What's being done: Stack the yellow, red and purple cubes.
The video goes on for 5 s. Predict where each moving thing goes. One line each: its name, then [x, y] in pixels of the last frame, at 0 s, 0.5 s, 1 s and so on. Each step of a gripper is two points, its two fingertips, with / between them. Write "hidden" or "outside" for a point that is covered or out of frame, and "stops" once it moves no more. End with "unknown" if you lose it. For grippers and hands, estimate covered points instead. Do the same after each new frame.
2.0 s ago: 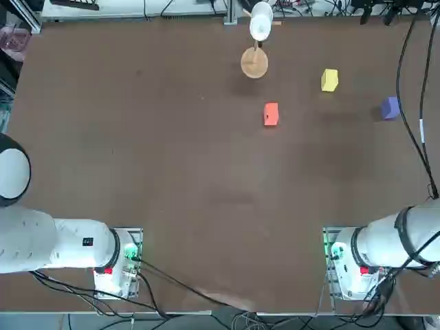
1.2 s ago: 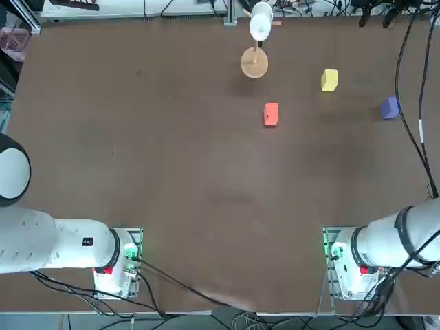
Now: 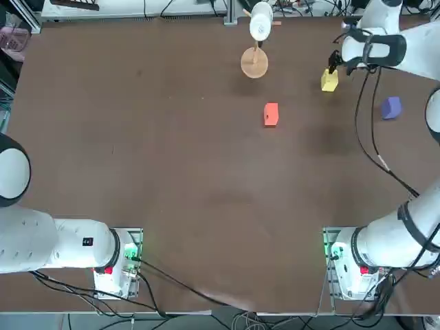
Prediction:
yellow cube: [330, 80] [330, 80] [330, 80] [330, 80] [330, 80] [329, 80] [327, 93] [326, 105] [326, 115] [331, 117] [333, 118]
right gripper: [331, 72]/[348, 74] [326, 77]/[342, 79] [325, 77]/[341, 79] [324, 76]/[340, 79] [322, 79]/[338, 81] [322, 81]/[335, 82] [320, 93]/[334, 94] [319, 106]/[333, 106] [319, 115]/[333, 116] [324, 117]/[337, 117] [326, 118]/[340, 118]

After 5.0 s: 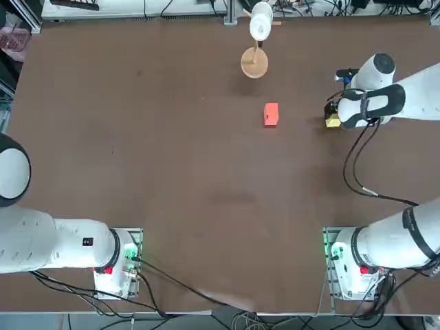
red cube: [271, 114] [271, 114] [271, 114] [271, 114] [271, 114] [271, 114] [271, 114] [271, 114] [272, 114] [275, 109] [288, 96]
right gripper: [326, 118]/[340, 118] [323, 113]/[340, 114] [298, 107]/[315, 109] [277, 107]/[292, 110] [269, 109]/[282, 111] [266, 110]/[279, 112] [265, 112]/[278, 113] [264, 114]/[278, 115] [265, 114]/[278, 114] [269, 109]/[281, 110] [283, 95]/[295, 96]

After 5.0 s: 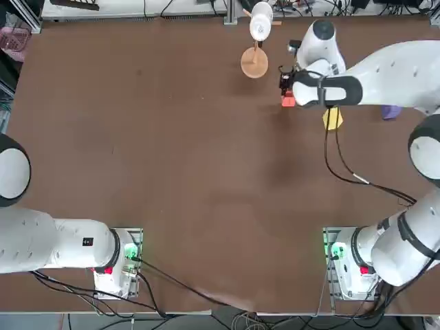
red cube: [288, 96] [310, 87] [335, 88] [348, 94] [346, 105] [345, 109] [342, 110] [339, 110] stops
right gripper: [283, 95]/[295, 96] [304, 86]/[317, 87] [329, 87]/[342, 85] [343, 94]/[355, 90] [341, 105]/[353, 100] [340, 109]/[352, 105] [338, 110]/[350, 106] [335, 109]/[348, 105] [334, 110]/[346, 106] stops

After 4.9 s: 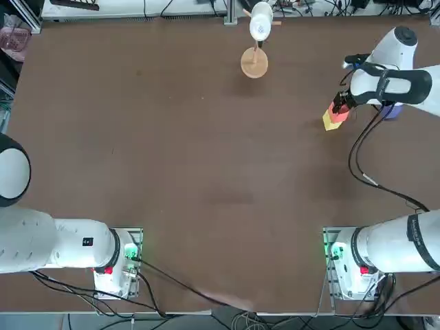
right gripper: [334, 113]/[346, 107] [334, 113]/[347, 108] [333, 114]/[350, 109] [335, 108]/[352, 104] [336, 102]/[353, 99] [350, 98]/[368, 96] [378, 95]/[396, 93] [390, 98]/[408, 96] [388, 101]/[405, 99] [387, 105]/[403, 102] [385, 105]/[400, 102]

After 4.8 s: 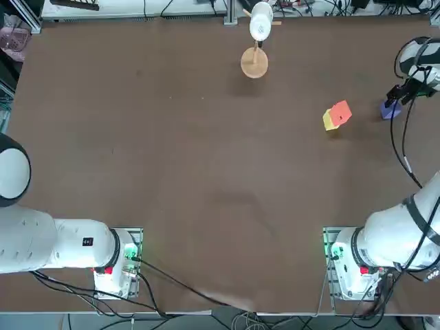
purple cube: [391, 108] [389, 104] [386, 100] [377, 97] [361, 95] [351, 98] [349, 101] [347, 103] stops
right gripper: [386, 107]/[401, 104] [383, 104]/[398, 100] [380, 101]/[394, 97] [371, 98]/[384, 93] [355, 96]/[369, 91] [345, 98]/[359, 94] [342, 102]/[357, 97] [342, 105]/[356, 99] stops

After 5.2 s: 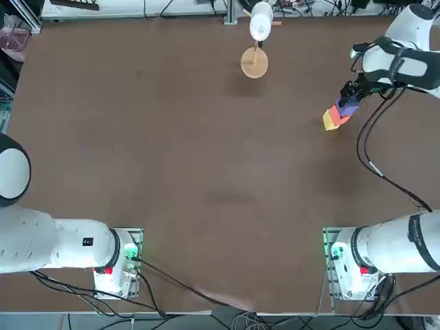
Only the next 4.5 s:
right gripper: [340, 106]/[355, 101] [340, 106]/[358, 102] [340, 103]/[358, 100] [345, 86]/[364, 86] [355, 54]/[377, 57] [376, 25]/[400, 29] [389, 15]/[414, 19] [381, 17]/[406, 19] [372, 18]/[397, 20] [368, 19]/[393, 20]

